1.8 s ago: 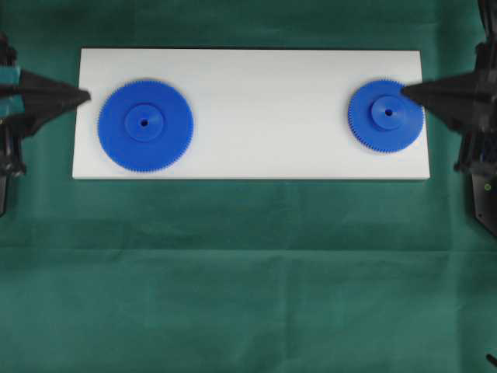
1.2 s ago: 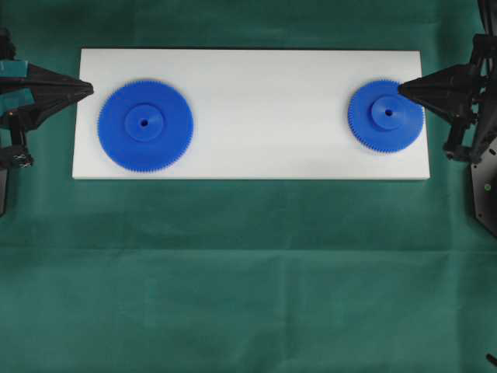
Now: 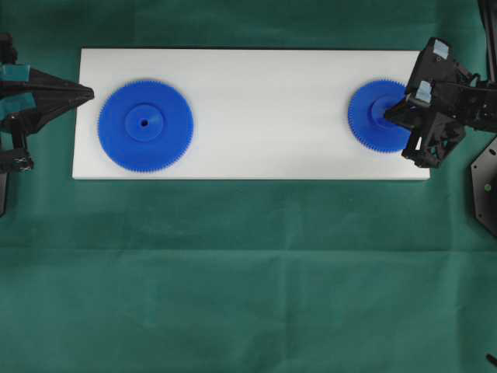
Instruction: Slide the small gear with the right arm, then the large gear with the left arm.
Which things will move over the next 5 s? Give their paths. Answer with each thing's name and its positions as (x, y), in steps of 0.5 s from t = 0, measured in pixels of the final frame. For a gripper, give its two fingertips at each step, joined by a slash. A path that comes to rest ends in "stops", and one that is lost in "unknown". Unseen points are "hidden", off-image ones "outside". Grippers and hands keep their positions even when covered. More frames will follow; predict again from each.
small blue gear: (386, 116) (383, 115) (381, 111) (384, 105) (379, 99) (324, 116) (220, 132) (189, 137) (189, 138) stops
large blue gear: (145, 126) (145, 126) (145, 126) (145, 126) (145, 126) (145, 126) (121, 125) (106, 126) stops
robot's left gripper: (88, 90)/(88, 90) (87, 94)/(87, 94) (88, 98)/(88, 98) (88, 101)/(88, 101) (88, 101)/(88, 101) (89, 111)/(89, 111) (79, 122)/(79, 122) (62, 128)/(62, 128) stops
robot's right gripper: (384, 124)/(394, 104) (382, 124)/(393, 105) (380, 124)/(391, 104) (385, 113)/(398, 95) (382, 112)/(395, 94) (340, 130)/(351, 111) (214, 148)/(223, 127) (188, 152)/(196, 130) (187, 152)/(195, 129) (183, 146)/(189, 122) (168, 135)/(174, 108)

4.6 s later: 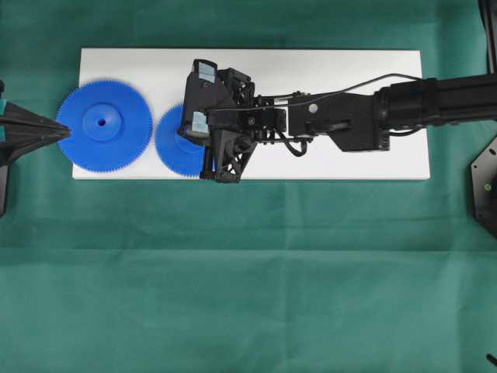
small blue gear: (192, 140) (191, 140) (191, 139) (199, 137) (246, 127) (329, 128) (377, 128) (387, 128) stops
robot's left gripper: (62, 128)/(62, 128) (62, 129)/(62, 129) (62, 129)/(62, 129) (62, 129)/(62, 129) (63, 130)/(63, 130) (64, 134)/(64, 134) (64, 126)/(64, 126) (65, 126)/(65, 126) (65, 126)/(65, 126) (63, 102)/(63, 102) (76, 116)/(76, 116)
robot's right gripper: (178, 143)/(184, 118) (169, 135)/(174, 108) (181, 147)/(186, 122) (190, 149)/(195, 125) (247, 138)/(253, 114) (342, 136)/(351, 116) (393, 137)/(404, 118) (388, 128)/(399, 109) (389, 101)/(399, 78) (396, 106)/(406, 83) (396, 107)/(406, 84)

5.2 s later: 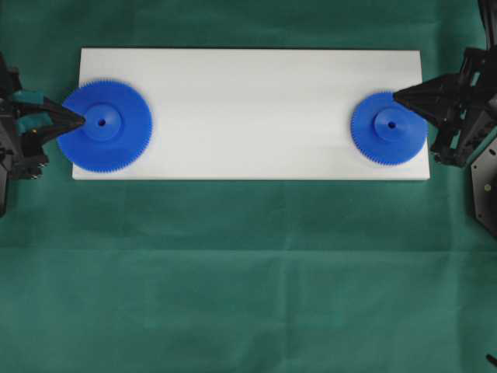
large blue gear: (104, 126) (104, 126) (104, 126) (104, 126) (104, 126) (103, 127) (96, 130) (89, 134) (144, 120) (212, 111) (296, 119)
robot's left gripper: (84, 116)/(84, 116) (94, 117)/(94, 117) (98, 116)/(98, 116) (100, 114)/(100, 114) (105, 111)/(105, 111) (129, 114)/(129, 114) (107, 113)/(107, 114) (93, 121)/(93, 121) (112, 119)/(112, 119) (226, 107)/(226, 107) (317, 118)/(317, 118)
robot's right gripper: (397, 108)/(407, 85) (398, 112)/(408, 89) (397, 115)/(407, 92) (397, 117)/(406, 93) (398, 119)/(407, 95) (404, 121)/(412, 97) (409, 121)/(417, 97) stops

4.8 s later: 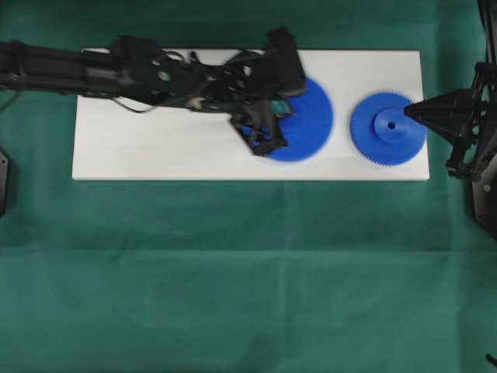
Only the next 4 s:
small blue gear: (389, 128) (400, 129) stops
large blue gear: (287, 117) (314, 121) (317, 123) (283, 129) (181, 120) (116, 117) stops
robot's left gripper: (293, 115)/(293, 115) (327, 120)/(327, 120) (323, 122)/(323, 122) (289, 129)/(289, 129) (176, 119)/(176, 119) (109, 113)/(109, 113) (118, 107)/(118, 107) (133, 93)/(133, 93) unknown

